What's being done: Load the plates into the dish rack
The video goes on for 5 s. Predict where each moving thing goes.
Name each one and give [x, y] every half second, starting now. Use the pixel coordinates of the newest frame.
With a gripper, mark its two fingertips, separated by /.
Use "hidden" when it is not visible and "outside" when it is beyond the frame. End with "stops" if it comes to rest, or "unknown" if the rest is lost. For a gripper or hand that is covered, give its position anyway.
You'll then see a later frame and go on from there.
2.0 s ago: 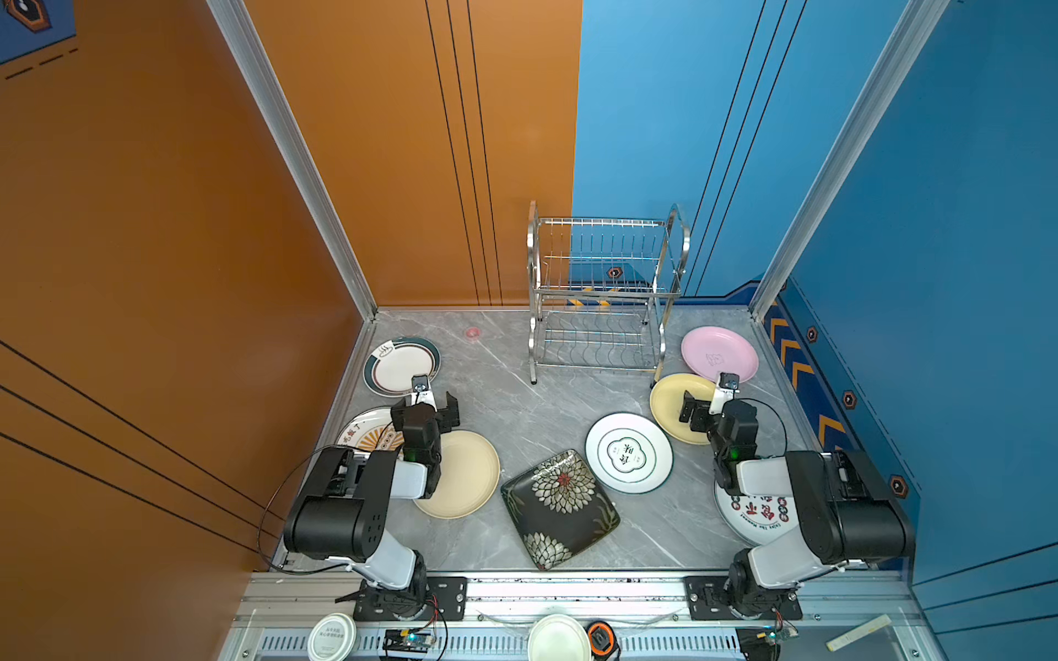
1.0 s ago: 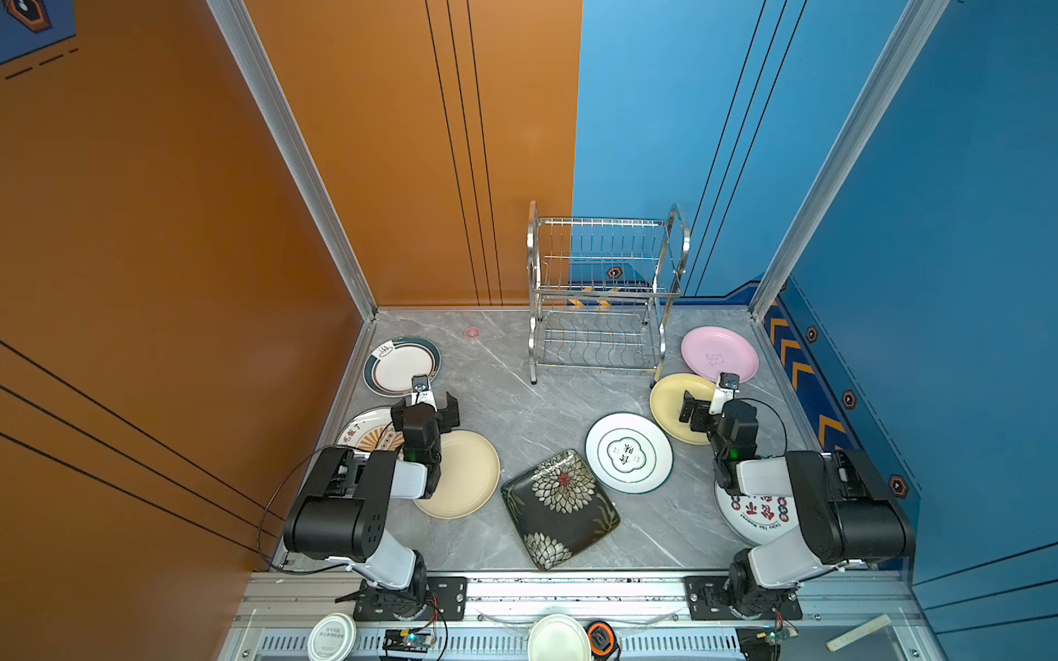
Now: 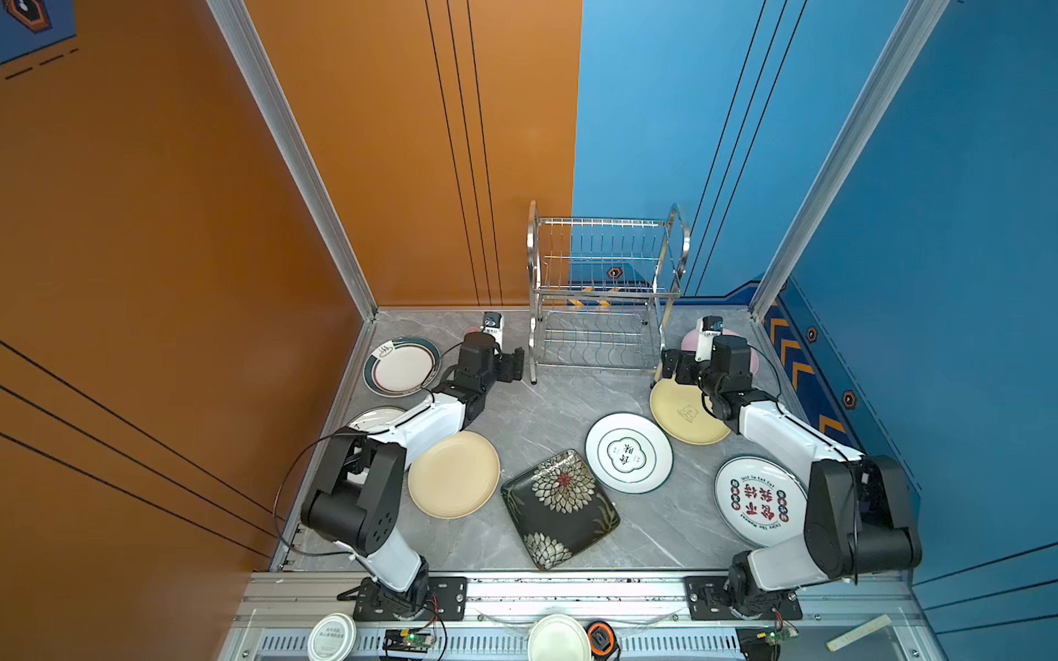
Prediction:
chrome wire dish rack: [605, 292] [605, 292] [605, 292] [592, 298] [568, 307] [549, 316] stops
robot's left gripper: [485, 343]/[521, 349] [514, 332]/[541, 335] [523, 331]/[538, 333] [527, 333]/[533, 333] [505, 354]/[511, 354] [488, 378]/[494, 377] [490, 392]/[504, 390] [478, 396]/[508, 393] [473, 415]/[510, 413] [494, 434]/[532, 435] [511, 432]/[548, 434]
robot's right gripper: [663, 353]/[701, 356] [655, 344]/[689, 347] [648, 339]/[672, 342] [647, 341]/[661, 342] [623, 343]/[635, 343] [604, 345]/[615, 344] [603, 346]/[616, 345] [602, 352]/[622, 350] [629, 375]/[652, 376] [659, 435]/[679, 448] [663, 458]/[678, 474]

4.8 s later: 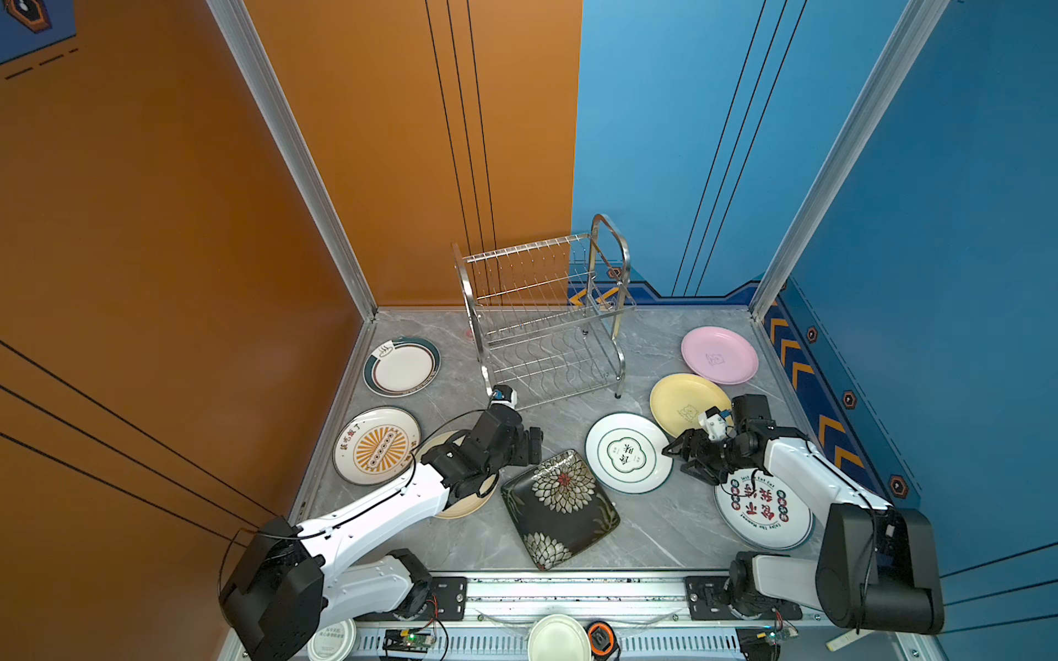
white plate with thin dark rim and centre emblem: [628, 453] [628, 453] [628, 453] [628, 453] [628, 453] [625, 441] [623, 429] [613, 421] [599, 415] [592, 410] [602, 406]
robot's left gripper: [505, 434]/[543, 436] [515, 431]/[551, 432] [516, 430]/[551, 431] [515, 431]/[551, 432] [516, 432]/[551, 433] [516, 432]/[552, 432] [522, 433]/[558, 433] [550, 417]/[577, 415] [564, 408]/[569, 407] [569, 400]/[572, 399] [566, 405]/[578, 401]
robot's right gripper: [663, 453]/[680, 469] [663, 458]/[677, 473] [662, 458]/[671, 470] [661, 457]/[668, 467] [660, 461]/[664, 466] [660, 461]/[660, 462] [664, 447]/[665, 448] [640, 425]/[641, 426] [625, 419]/[626, 420] [613, 410]/[617, 413] [612, 406]/[613, 407]

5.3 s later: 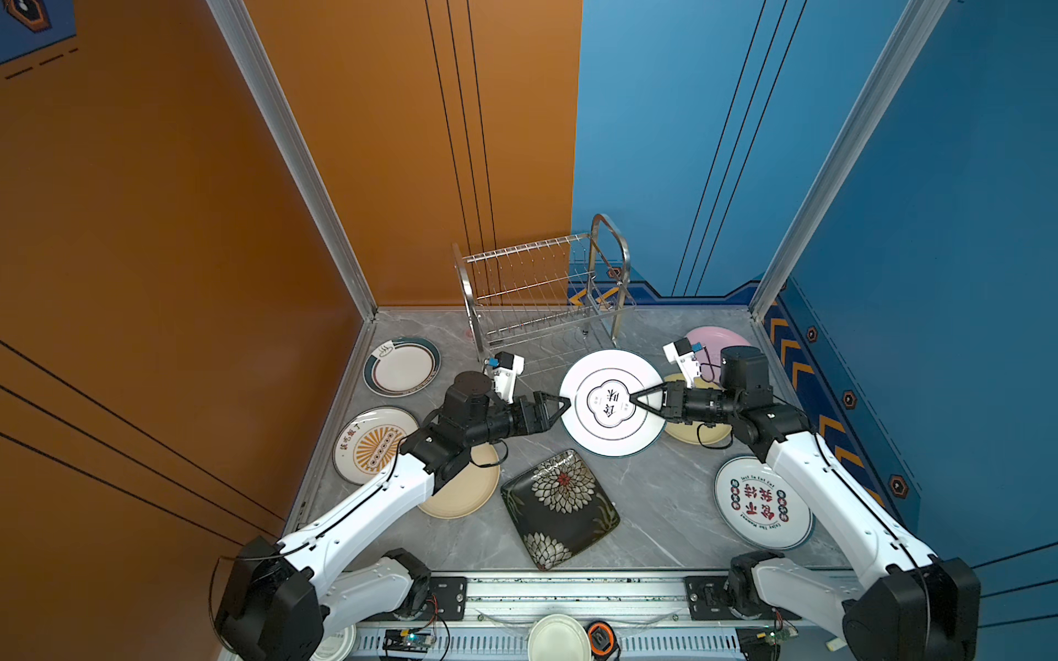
white plate with thin dark rim and centre emblem: [613, 403] [642, 346] [636, 262] [600, 240] [593, 240] [593, 245] [592, 254] [596, 254] stops
robot's left gripper: [543, 408]/[569, 403] [493, 415]/[531, 411] [476, 417]/[517, 413] [468, 414]/[508, 407] [465, 413]/[505, 406] [463, 413]/[503, 405] [463, 414]/[503, 406] [462, 414]/[501, 407] [463, 420]/[503, 412] [481, 453]/[520, 444] [492, 506]/[531, 492]
robot's right gripper: [631, 399]/[632, 400] [670, 344]/[673, 344] [657, 256]/[662, 256] [618, 237]/[622, 236] [613, 237]/[617, 236] [613, 241]/[617, 240] [609, 251]/[613, 250] [600, 253]/[621, 249] [599, 259]/[641, 251] [625, 293]/[674, 285] [634, 387]/[676, 382]

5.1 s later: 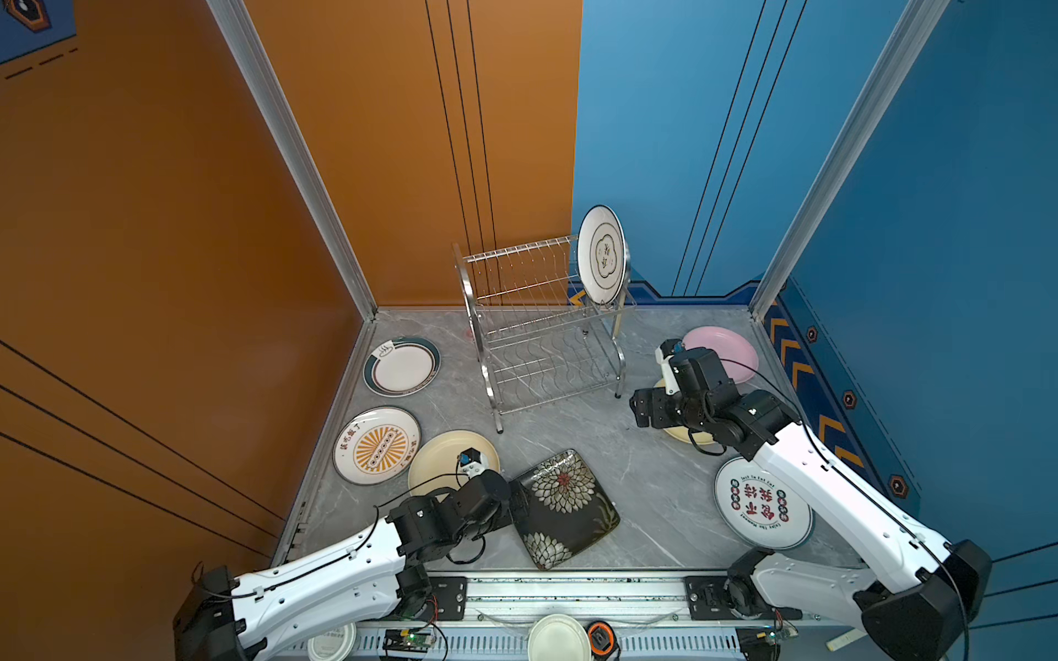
black square floral plate: [559, 507] [559, 507] [574, 504] [592, 504] [593, 502] [595, 500] [600, 494] [606, 487] [618, 451] [629, 376] [623, 304]
robot's left gripper: [492, 510]/[530, 495] [515, 516]/[552, 501] [528, 506]/[567, 495] [544, 503]/[573, 498] [548, 505]/[571, 501] [556, 500]/[577, 495] [559, 498]/[580, 493] [550, 493]/[578, 485] [522, 466]/[556, 456] [502, 457]/[535, 443] [498, 452]/[530, 438]
robot's right gripper: [632, 403]/[671, 399] [626, 437]/[662, 435] [628, 451]/[662, 453] [620, 481]/[647, 487] [615, 492]/[637, 498] [604, 487]/[621, 493] [608, 494]/[615, 498] [616, 486]/[619, 487] [641, 442]/[644, 443] [654, 365]/[658, 366] [646, 286]/[651, 287]

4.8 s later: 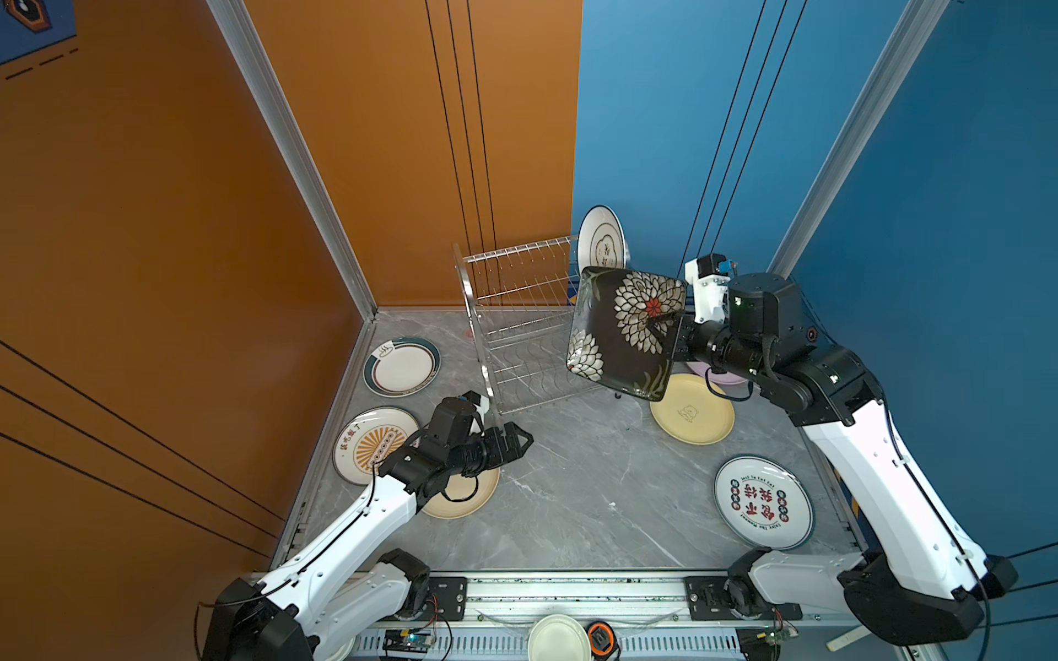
black square floral plate: [627, 332] [618, 261] [592, 239] [582, 225] [577, 230] [579, 238] [580, 250] [586, 252] stops
robot's left gripper: [499, 453]/[531, 439] [496, 451]/[528, 436] [495, 450]/[526, 435] [491, 447]/[522, 431] [490, 447]/[520, 430] [490, 447]/[520, 430] [490, 447]/[520, 430] [490, 447]/[520, 430] [484, 451]/[516, 434] [440, 456]/[477, 435] [407, 472]/[444, 446]
robot's right gripper: [649, 322]/[654, 322] [639, 254]/[644, 255] [608, 233]/[613, 233] [602, 217]/[608, 216] [596, 222]/[601, 221] [598, 229]/[604, 228] [598, 242]/[603, 241] [604, 234]/[616, 234] [605, 232]/[629, 232] [617, 259]/[654, 258] [627, 320]/[671, 318]

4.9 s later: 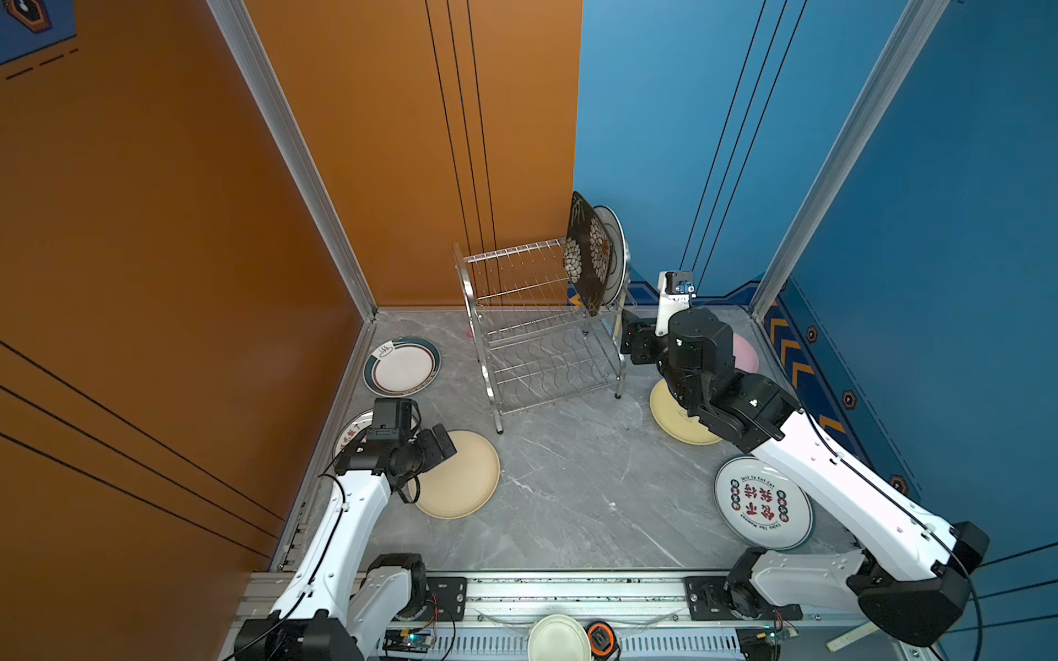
plain beige round plate: [455, 474] [455, 474] [455, 474] [477, 470] [494, 470] [499, 471] [505, 469] [516, 467] [532, 462] [554, 449] [565, 443]
robot's left gripper: [412, 468]/[450, 443] [403, 474]/[439, 448] [407, 476]/[444, 453] [432, 473]/[471, 460] [455, 469]/[494, 461] [454, 467]/[473, 460] [461, 469]/[468, 466] [472, 469]/[474, 469] [488, 465]/[491, 465] [512, 445]/[514, 445] [526, 437]/[528, 437]
robot's right gripper: [624, 312]/[667, 310] [641, 333]/[689, 332] [654, 337]/[705, 338] [664, 341]/[716, 343] [663, 343]/[715, 345] [667, 348]/[718, 350] [665, 354]/[715, 357] [667, 371]/[713, 377] [626, 417]/[661, 423] [588, 433]/[613, 439] [582, 432]/[594, 436]

